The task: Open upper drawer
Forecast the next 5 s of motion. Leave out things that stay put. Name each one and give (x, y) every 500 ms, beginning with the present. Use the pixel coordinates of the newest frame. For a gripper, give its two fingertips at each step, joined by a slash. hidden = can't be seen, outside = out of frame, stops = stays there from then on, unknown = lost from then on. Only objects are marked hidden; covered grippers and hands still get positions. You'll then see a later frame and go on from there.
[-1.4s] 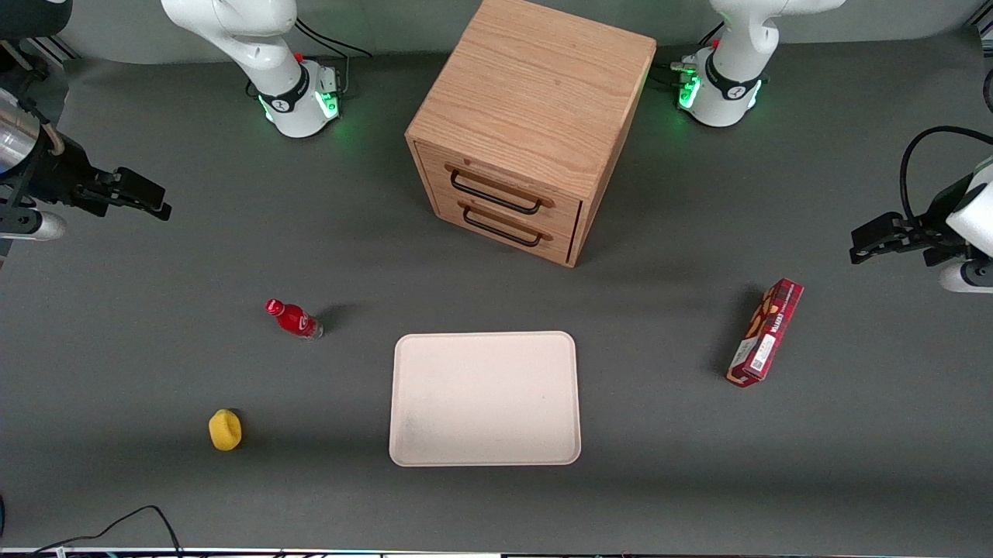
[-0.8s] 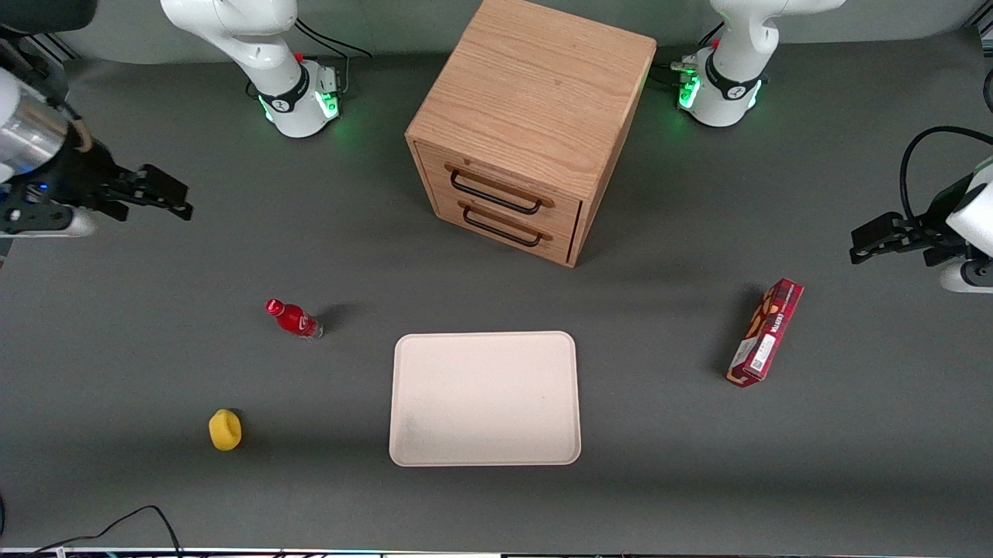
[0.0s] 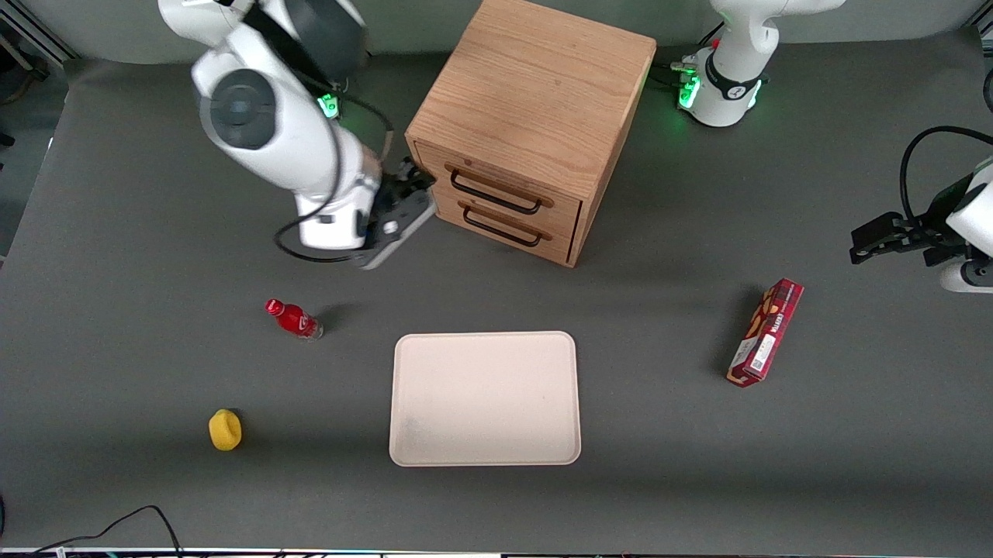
wooden upper drawer with black handle: (524, 130) (524, 130) (524, 130) (522, 135) (517, 147) (511, 159) (499, 187) (486, 214) (475, 237) (470, 246) (469, 250)
gripper: (387, 238)/(427, 200) (444, 243)/(467, 197) (462, 240)/(480, 194) (478, 237)/(495, 191) (483, 247)/(498, 201) (458, 277)/(473, 231) (439, 308)/(456, 261) (424, 337)/(445, 290) (401, 365)/(423, 318) (397, 374)/(422, 326) (315, 361)/(357, 314)

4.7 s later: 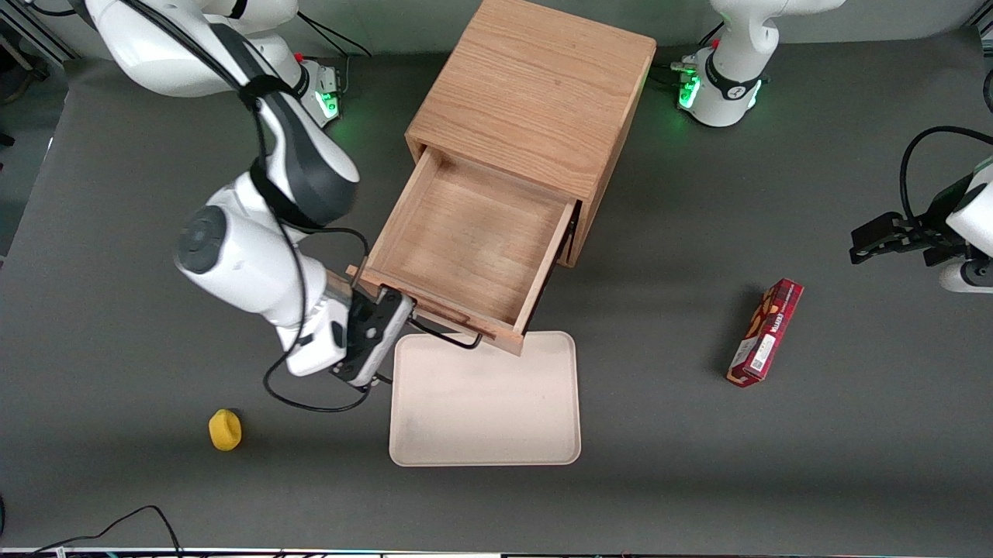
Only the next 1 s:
gripper: (390, 379)/(419, 330) (244, 329)/(293, 286) (116, 226)/(178, 214)

